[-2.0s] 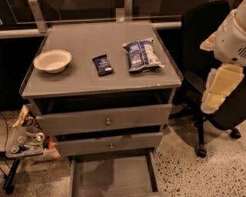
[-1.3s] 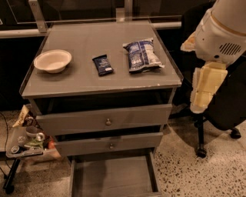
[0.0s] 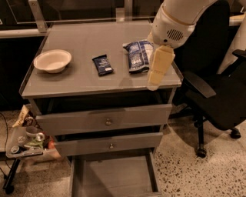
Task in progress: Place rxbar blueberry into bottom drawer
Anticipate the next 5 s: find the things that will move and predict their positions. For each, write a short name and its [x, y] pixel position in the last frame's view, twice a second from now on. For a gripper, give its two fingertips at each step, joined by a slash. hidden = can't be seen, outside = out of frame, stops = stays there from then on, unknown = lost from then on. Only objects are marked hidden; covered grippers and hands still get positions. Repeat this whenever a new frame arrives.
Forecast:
robot gripper with yellow fingers: [152, 88]/[148, 40] [150, 87]/[146, 39] [141, 82]/[136, 37] [128, 78]/[125, 39] [124, 78]/[123, 43] [119, 70]/[126, 39] [113, 67]/[125, 38] [112, 66]/[124, 38] [106, 66]/[119, 40] [101, 66]/[115, 42] [99, 68]/[114, 44]

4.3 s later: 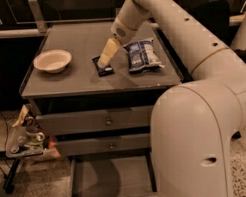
dark blue rxbar blueberry bar: [103, 65] [103, 65] [103, 65] [103, 65] [103, 65] [103, 65] [100, 67] [96, 68] [95, 67] [95, 69] [99, 75]
robot gripper with yellow fingers: [101, 66]/[115, 41] [100, 67]/[114, 44] [98, 68]/[114, 46] [97, 70]/[114, 49] [95, 73]/[113, 53] [93, 74]/[112, 55] [96, 73]/[109, 59] [99, 71]/[105, 64] [101, 69]/[104, 65] [103, 69]/[105, 67] [106, 75]/[108, 72]

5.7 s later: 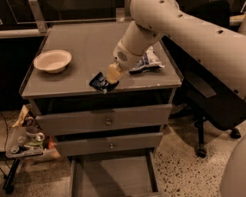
dark blue rxbar blueberry bar: [104, 83] [110, 96] [120, 119] [119, 126] [117, 138] [116, 153] [115, 159] [113, 163] [112, 167] [110, 170] [110, 171]
robot gripper with yellow fingers: [111, 82]/[113, 79] [117, 95]/[119, 93] [125, 117]/[127, 115] [124, 125]/[125, 122] [122, 137]/[123, 135] [120, 153]/[120, 151] [119, 159]/[120, 156] [117, 162]/[118, 160] [115, 166]/[116, 164] [114, 169]/[114, 167] [113, 170]/[113, 168]

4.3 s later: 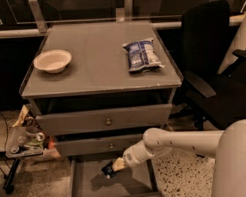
dark blue rxbar blueberry bar: [110, 170] [110, 171] [110, 171] [111, 170] [111, 170] [112, 171] [112, 170] [113, 170] [114, 170] [115, 172] [118, 176]

